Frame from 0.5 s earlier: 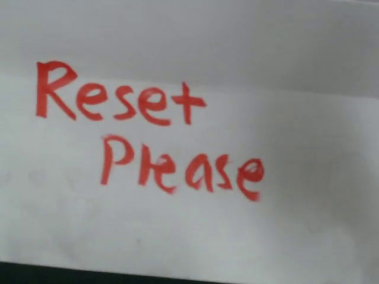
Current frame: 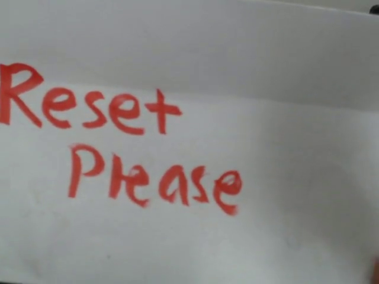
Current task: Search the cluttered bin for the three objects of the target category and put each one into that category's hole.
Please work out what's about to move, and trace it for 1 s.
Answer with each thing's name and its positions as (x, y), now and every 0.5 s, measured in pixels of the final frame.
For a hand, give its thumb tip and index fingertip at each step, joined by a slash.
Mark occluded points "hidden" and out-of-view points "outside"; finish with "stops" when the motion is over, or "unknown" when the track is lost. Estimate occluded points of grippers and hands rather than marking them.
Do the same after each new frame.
white paper sign with red lettering: (181, 147) (173, 155) (180, 159)
human hand: (377, 264)/(378, 248) (366, 263)/(377, 230) (363, 270)/(377, 244)

